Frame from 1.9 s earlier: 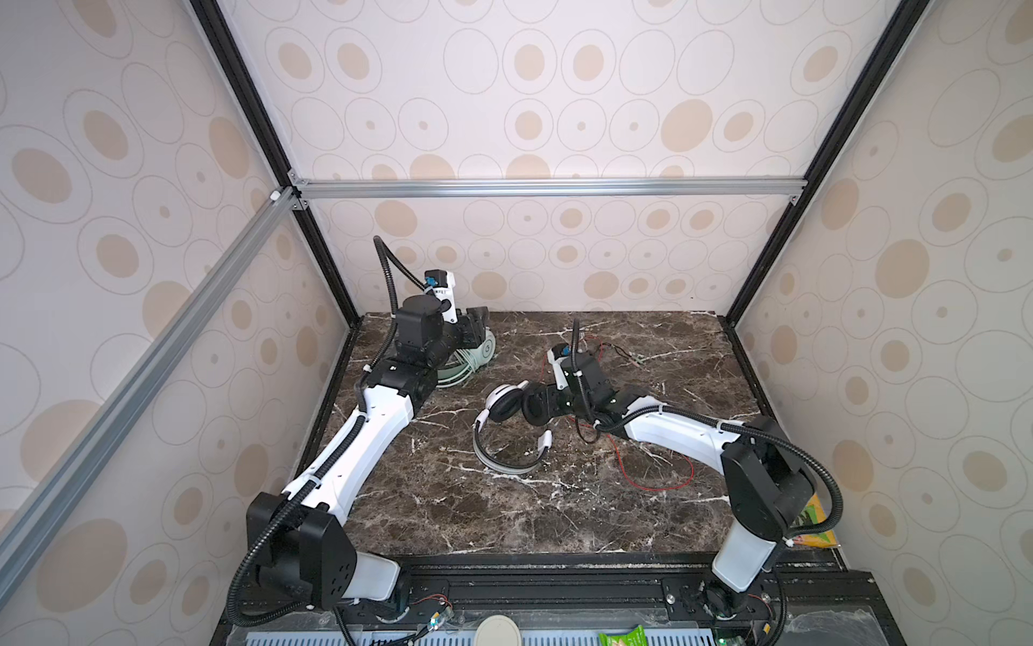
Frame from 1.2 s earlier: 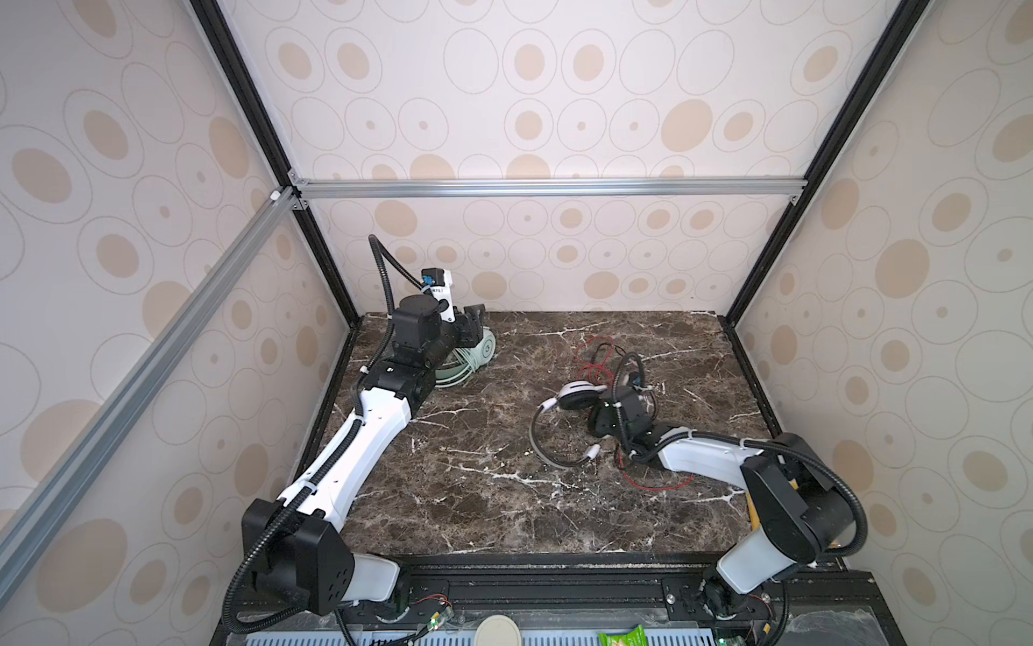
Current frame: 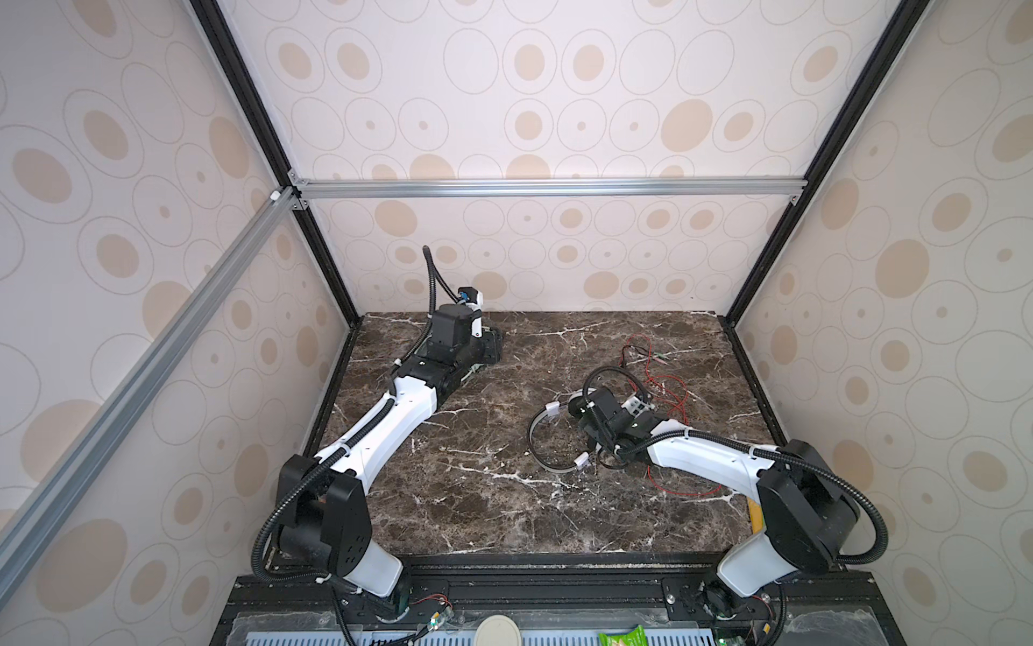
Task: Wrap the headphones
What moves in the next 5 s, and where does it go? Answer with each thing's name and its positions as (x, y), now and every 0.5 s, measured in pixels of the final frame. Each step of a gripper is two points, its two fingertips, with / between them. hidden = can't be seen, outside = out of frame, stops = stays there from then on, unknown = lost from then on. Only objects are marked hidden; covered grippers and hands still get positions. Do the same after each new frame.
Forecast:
white and black headphones: (575, 428) (578, 429) (579, 430) (579, 430) (583, 434) (587, 441) (566, 443) (527, 443) stops
left gripper: (499, 355)/(500, 338) (523, 402)/(533, 389) (537, 441)/(552, 431) (537, 466)/(550, 455) (535, 465)/(546, 455) (533, 460)/(543, 452) (508, 455)/(517, 447) (472, 461)/(480, 453) stops
right gripper: (579, 420)/(584, 407) (620, 447)/(625, 433) (647, 461)/(652, 446) (654, 459)/(659, 444) (657, 462)/(662, 447) (657, 462)/(662, 447) (652, 465)/(657, 450) (643, 470)/(648, 454) (629, 468)/(634, 453) (626, 468)/(630, 453) (635, 468)/(640, 454)

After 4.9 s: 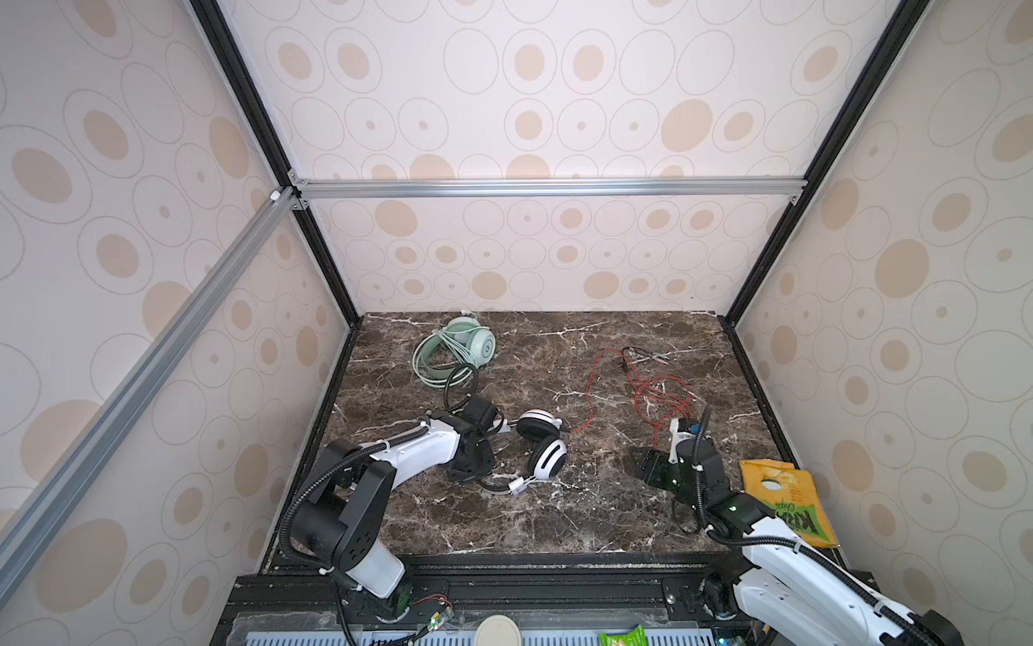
white and black headphones: (523, 449) (537, 428) (551, 408) (527, 379) (500, 345) (489, 322) (486, 324) (485, 325) (484, 320) (484, 311) (487, 307)
left gripper: (471, 467)/(479, 459) (484, 443)/(489, 435) (496, 420)/(498, 412) (469, 400)/(468, 392) (441, 379)/(437, 371) (430, 363)/(427, 355) (428, 363)/(425, 355) (427, 363)/(424, 355) (426, 360)/(422, 352) (425, 351)/(420, 343) (427, 346)/(422, 338)
right gripper: (636, 472)/(641, 457) (632, 455)/(636, 440) (629, 439)/(631, 423) (624, 431)/(622, 414) (619, 422)/(613, 404) (618, 414)/(610, 397) (625, 419)/(614, 401) (624, 407)/(618, 396) (618, 405)/(613, 397) (609, 411)/(605, 403) (606, 404)/(602, 396)

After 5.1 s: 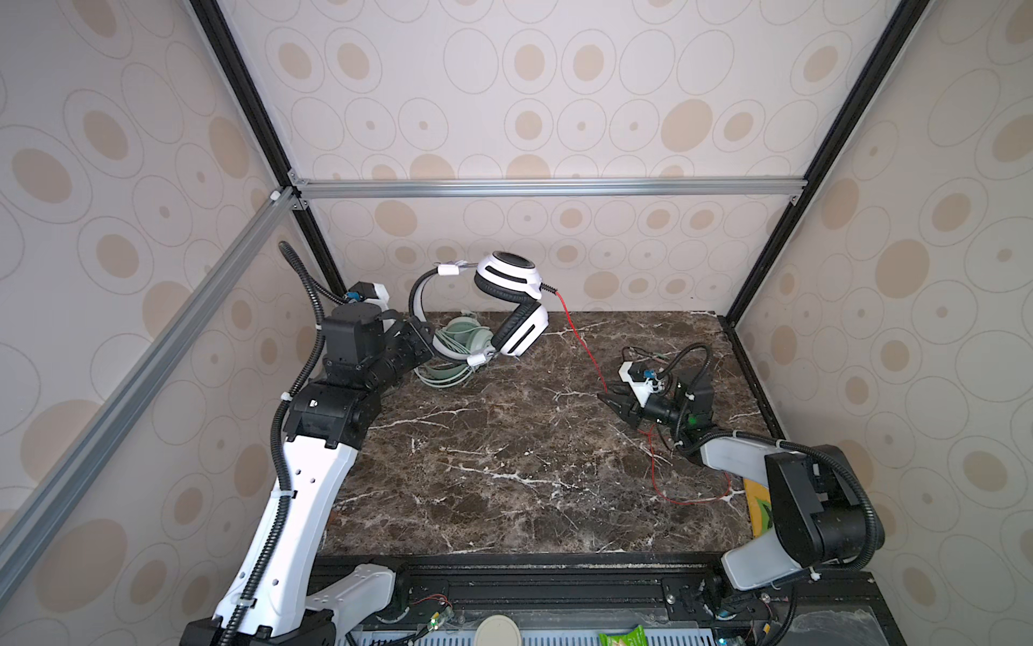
white and black headphones: (487, 307) (487, 311) (513, 354) (540, 390) (563, 409) (574, 409) (565, 389) (547, 364) (540, 353) (534, 350) (516, 342)
red headphone cable: (634, 404) (637, 406) (638, 429) (636, 440) (643, 438) (649, 438) (645, 436) (632, 427) (623, 423) (619, 421) (611, 420)
left gripper: (428, 346)/(423, 338) (436, 344)/(431, 336) (465, 372)/(464, 363) (491, 390)/(493, 380) (512, 397)/(516, 388) (521, 396)/(523, 387) (512, 381)/(513, 373) (499, 361)/(498, 353) (495, 350)/(494, 342) (492, 350)/(490, 342) (478, 349)/(477, 341)
right gripper: (605, 402)/(602, 394) (619, 406)/(618, 398) (632, 440)/(635, 433) (626, 432)/(631, 425) (611, 384)/(615, 378) (612, 376)/(614, 369) (614, 392)/(614, 385) (600, 392)/(600, 386) (587, 394)/(587, 387) (573, 402)/(573, 396) (564, 402)/(566, 396)

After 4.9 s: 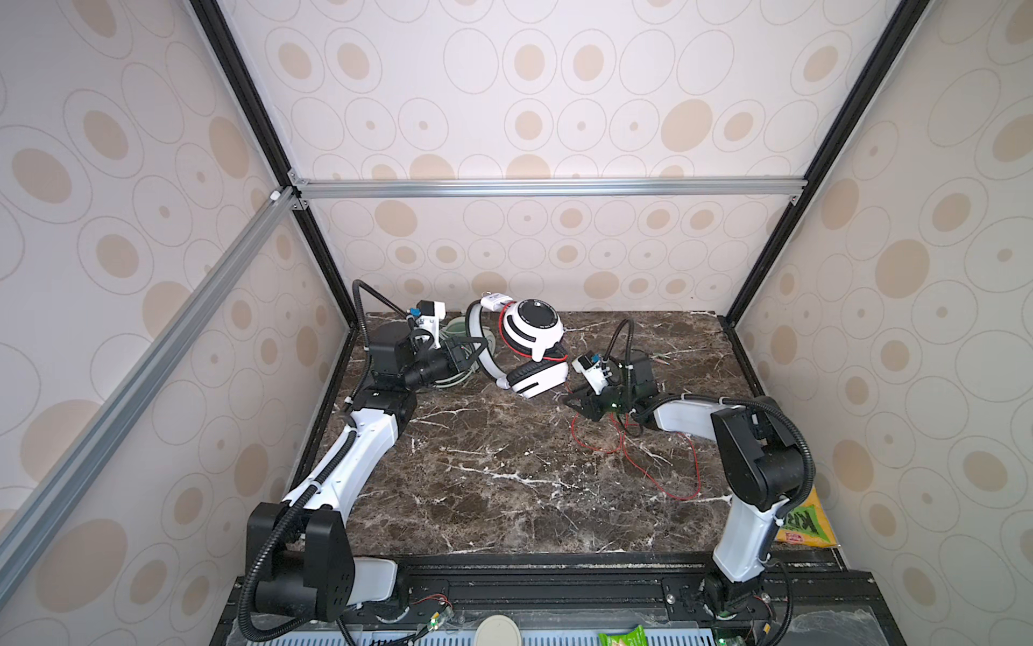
white and black headphones: (520, 344) (502, 333) (471, 336) (499, 348) (537, 373) (555, 384) (559, 395) (548, 389) (529, 369) (515, 351) (519, 340)
red headphone cable: (613, 420) (600, 422) (568, 422) (576, 429) (599, 437) (608, 435) (613, 431) (609, 428) (599, 425) (590, 422) (588, 418)
left gripper: (483, 349)/(481, 341) (462, 350)/(460, 342) (428, 365)/(424, 357) (452, 370)/(452, 360) (491, 378)/(494, 369) (504, 381)/(506, 372) (505, 385)/(507, 375) (493, 378)/(494, 368) (477, 364)/(476, 355) (465, 352)/(464, 343) (476, 344)/(474, 335)
right gripper: (565, 402)/(566, 396) (560, 402)/(562, 396) (568, 468)/(573, 464) (570, 467)/(575, 462) (589, 414)/(593, 408) (599, 375)/(603, 368) (600, 363)/(602, 357) (596, 376)/(597, 369) (588, 399)/(589, 393) (580, 418)/(582, 412) (577, 420)/(579, 413)

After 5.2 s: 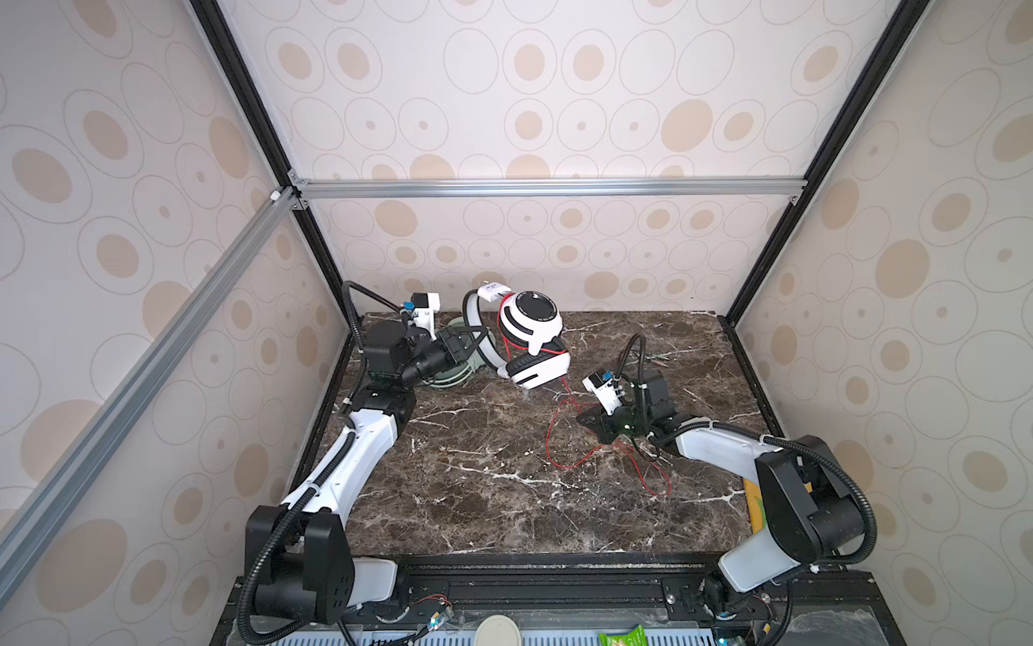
white and black headphones: (520, 336) (501, 312) (515, 339) (539, 392) (559, 436) (561, 438) (566, 438) (565, 404) (547, 368) (524, 356) (524, 350)
red headphone cable: (587, 417) (565, 405) (564, 414) (580, 430) (596, 445) (598, 444) (597, 437) (590, 419) (576, 402) (562, 393) (561, 388)
left gripper: (479, 341)/(478, 333) (450, 339)/(447, 330) (466, 360)/(466, 350) (500, 395)/(503, 385) (508, 427)/(511, 418) (507, 433)/(510, 423) (508, 427)/(508, 417) (503, 393)/(503, 384) (489, 370)/(488, 361) (472, 371)/(471, 361) (468, 365)/(466, 355)
right gripper: (576, 420)/(578, 413) (578, 457)/(582, 452) (587, 487)/(592, 483) (613, 474)/(618, 469) (615, 442)/(620, 437) (610, 431)/(613, 425) (609, 419)/(613, 412) (617, 423)/(618, 413) (621, 434)/(619, 422) (620, 439)/(615, 426) (605, 435)/(601, 422)

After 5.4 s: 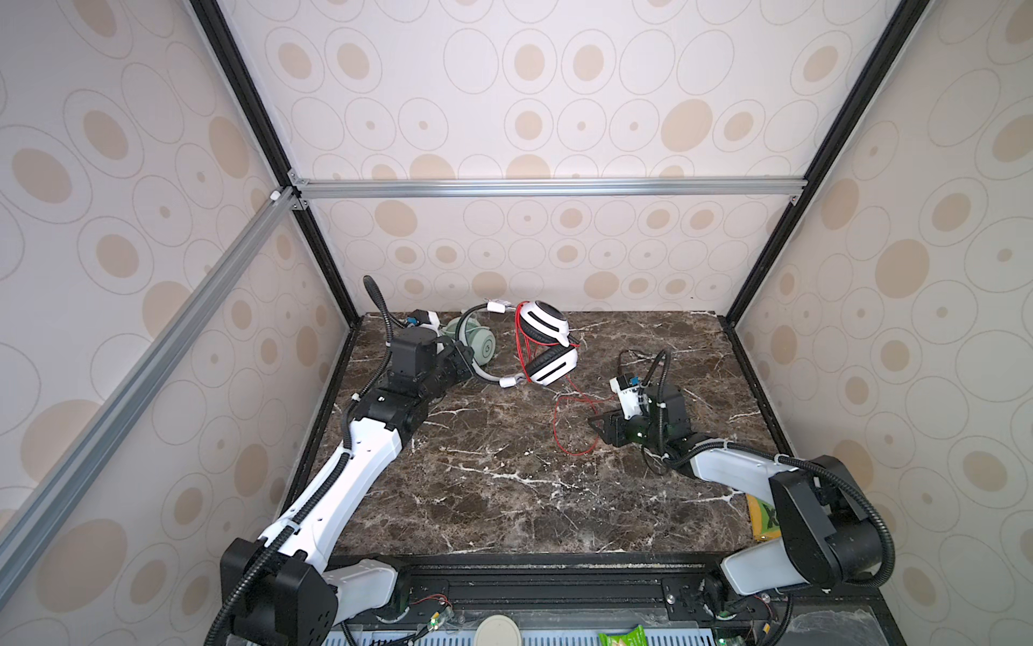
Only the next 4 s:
right gripper: (592, 431)/(589, 418) (588, 430)/(586, 416) (584, 428)/(583, 413) (586, 410)/(583, 397) (579, 401)/(578, 391) (574, 395)/(572, 388) (572, 393)/(571, 387) (574, 399)/(574, 392) (580, 405)/(580, 398)

